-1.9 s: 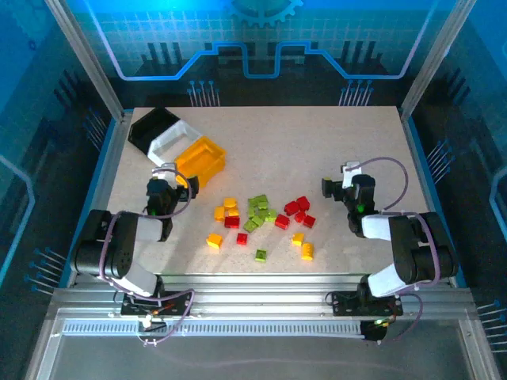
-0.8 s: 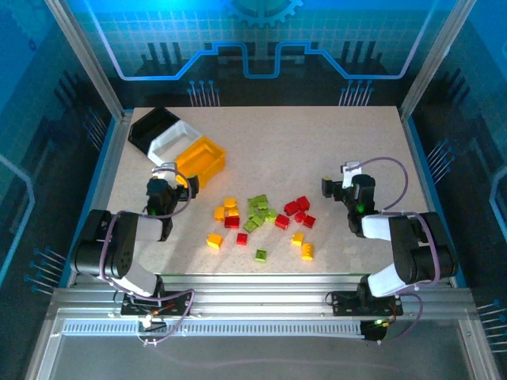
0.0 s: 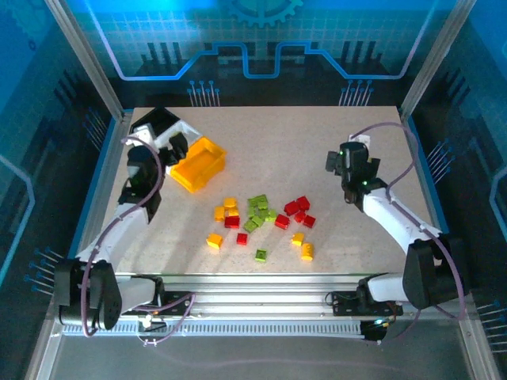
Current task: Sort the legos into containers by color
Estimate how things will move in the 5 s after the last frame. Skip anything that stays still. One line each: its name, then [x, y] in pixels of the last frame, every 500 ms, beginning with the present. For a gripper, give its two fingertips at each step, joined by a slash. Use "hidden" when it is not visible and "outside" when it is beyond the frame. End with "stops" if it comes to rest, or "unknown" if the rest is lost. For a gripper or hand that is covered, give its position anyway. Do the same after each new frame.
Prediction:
black plastic bin: [154, 131] [154, 131] [154, 131] [154, 131] [161, 138] [180, 157] [187, 162] [191, 164] [208, 167] [230, 163] [229, 171]
white plastic bin: [175, 146] [175, 146] [175, 146] [175, 146] [186, 151] [212, 164] [221, 166] [225, 167] [243, 167] [265, 164] [264, 170]
yellow plastic bin: [198, 164] [198, 164] [198, 164] [199, 164] [212, 166] [247, 170] [257, 170] [260, 170] [278, 167] [300, 165] [300, 168]
robot's left gripper: [150, 143]/[177, 134] [159, 148]/[176, 132] [187, 143]/[208, 139] [200, 161]/[219, 163] [217, 168]/[228, 170] [276, 159]/[290, 160] [234, 145]/[260, 139] [191, 155]/[217, 147] [188, 161]/[213, 152] [191, 164]/[217, 155] [193, 165]/[218, 157]
robot's right gripper: [338, 155]/[367, 160] [341, 160]/[367, 172] [322, 167]/[348, 176] [322, 168]/[348, 176] [322, 169]/[349, 177] [320, 169]/[346, 179] [281, 171]/[300, 175] [272, 169]/[278, 170] [289, 167]/[289, 167] [315, 164]/[315, 165] [315, 166]/[315, 166]

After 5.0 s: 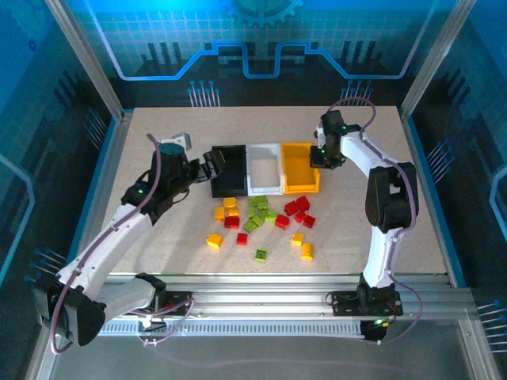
robot's left gripper: [193, 165]/[218, 157] [193, 166]/[218, 158] [191, 168]/[217, 160] [189, 170]/[215, 162] [188, 172]/[214, 164] [189, 173]/[214, 165] [189, 173]/[215, 165] [197, 185]/[222, 177] [240, 202]/[261, 206] [244, 219]/[261, 227] [243, 220]/[257, 227]
robot's right gripper: [315, 166]/[315, 166] [312, 167]/[315, 168] [291, 175]/[308, 173] [251, 249]/[265, 235] [253, 258]/[265, 243] [256, 261]/[265, 251] [273, 223]/[281, 219] [289, 161]/[300, 161] [288, 163]/[305, 163] [294, 174]/[310, 175] [298, 170]/[315, 171]

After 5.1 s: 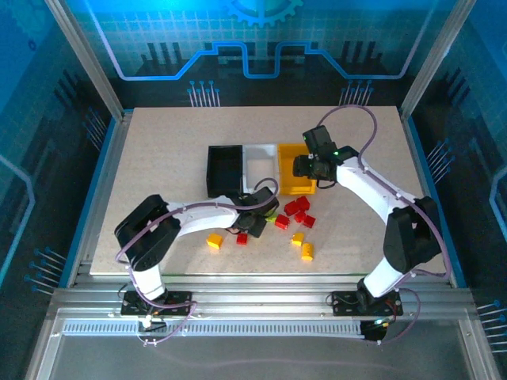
yellow lego brick: [307, 252] [307, 252] [307, 252] [307, 252] [307, 252] [307, 252] [309, 252] hidden hidden [260, 180] hidden
robot's left gripper: [244, 221]/[256, 228] [247, 225]/[254, 230] [269, 195]/[277, 198] [296, 156]/[304, 158] [290, 159]/[313, 163] [259, 176]/[286, 180] [229, 200]/[256, 203] [213, 206]/[241, 207] [203, 212]/[232, 211] [194, 223]/[223, 221] [200, 239]/[226, 239]
robot's right gripper: [299, 169]/[316, 171] [303, 167]/[320, 169] [315, 171]/[332, 176] [321, 181]/[338, 186] [318, 187]/[335, 191] [302, 240]/[321, 238] [304, 255]/[320, 252] [306, 247]/[314, 245] [261, 172]/[269, 171] [252, 172]/[266, 170] [257, 178]/[274, 175]

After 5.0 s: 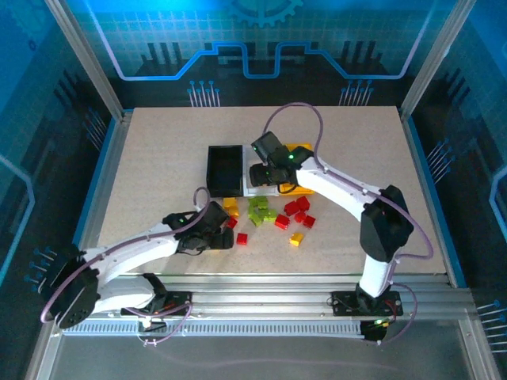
robot's left gripper: [200, 239]/[226, 238] [204, 240]/[225, 242] [210, 235]/[222, 236] [249, 178]/[261, 178] [262, 164]/[275, 164] [259, 158]/[286, 159] [231, 190]/[259, 190] [216, 205]/[244, 204] [202, 215]/[231, 212] [195, 219]/[223, 214] [206, 218]/[227, 215]
robot's right gripper: [257, 177]/[274, 175] [264, 188]/[280, 186] [269, 190]/[284, 188] [293, 199]/[309, 199] [305, 210]/[322, 211] [301, 222]/[319, 223] [293, 237]/[307, 236] [295, 234]/[303, 234] [267, 173]/[274, 173] [252, 166]/[267, 165] [257, 162]/[273, 161]

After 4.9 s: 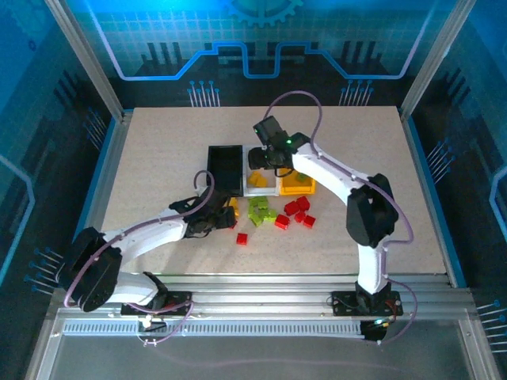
robot's left gripper: [206, 219]/[228, 216] [217, 223]/[232, 222] [207, 214]/[226, 211] [206, 213]/[226, 210] [205, 214]/[219, 212] [210, 206]/[219, 205] [260, 159]/[269, 159] [262, 161]/[279, 161] [247, 170]/[275, 169] [221, 205]/[248, 203] [220, 205]/[248, 203]
robot's right gripper: [255, 162]/[271, 160] [263, 172]/[278, 171] [263, 173]/[279, 173] [264, 172]/[280, 171] [266, 170]/[282, 170] [270, 171]/[286, 171] [289, 186]/[304, 187] [295, 195]/[311, 195] [301, 212]/[317, 212] [305, 224]/[321, 224] [310, 221]/[324, 222]

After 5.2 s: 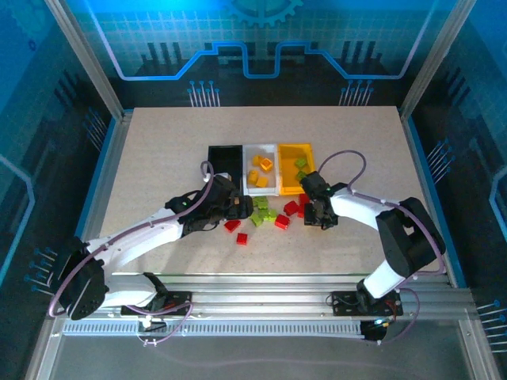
red lego brick: [242, 239] [242, 239] [242, 239] [242, 239] hidden hidden hidden hidden hidden hidden [231, 166]
robot's left gripper: [220, 207]/[247, 205] [210, 214]/[238, 211] [190, 230]/[218, 225] [195, 232]/[222, 228] [230, 236]/[252, 239] [236, 235]/[251, 239] [241, 228]/[250, 230] [224, 168]/[232, 166] [222, 162]/[241, 158] [230, 167]/[258, 164] [218, 189]/[246, 186]
robot's right gripper: [312, 220]/[323, 221] [305, 204]/[313, 204] [225, 171]/[233, 169] [218, 172]/[233, 167] [265, 179]/[283, 177] [283, 185]/[301, 184] [287, 183]/[304, 183] [290, 188]/[308, 189] [294, 195]/[312, 196] [283, 215]/[301, 213] [275, 222]/[295, 221]

